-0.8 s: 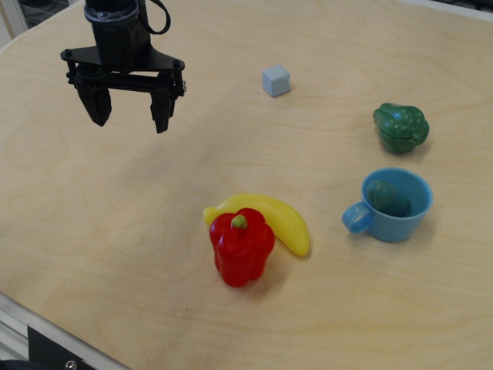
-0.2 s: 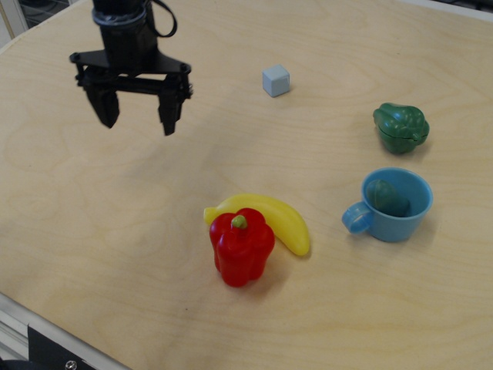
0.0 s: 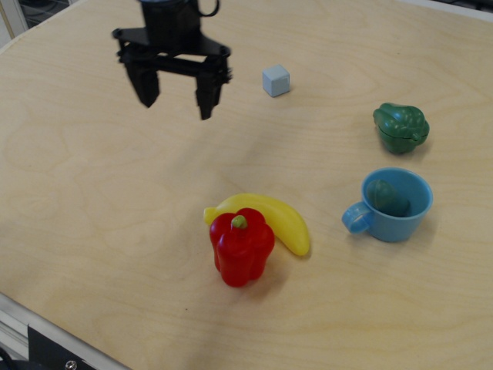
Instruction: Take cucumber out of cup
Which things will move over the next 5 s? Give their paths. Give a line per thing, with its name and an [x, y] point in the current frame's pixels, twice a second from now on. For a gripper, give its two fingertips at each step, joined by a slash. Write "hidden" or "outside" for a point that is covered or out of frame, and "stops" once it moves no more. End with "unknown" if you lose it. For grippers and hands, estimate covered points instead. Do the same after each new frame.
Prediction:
green toy cucumber: [387, 199] [387, 199] [387, 199] [387, 199] [387, 199] [389, 197] [387, 190] [336, 150] [285, 109] [241, 94] [218, 96]
black robot gripper: [148, 107]/[203, 119] [238, 90]/[288, 117] [320, 108]/[367, 144] [335, 149]/[377, 190] [350, 190]/[388, 236] [355, 192]/[377, 218] [352, 184]/[373, 205] [302, 148]/[324, 165] [252, 112]/[276, 125] [210, 97]/[233, 107] [189, 100]/[210, 108]

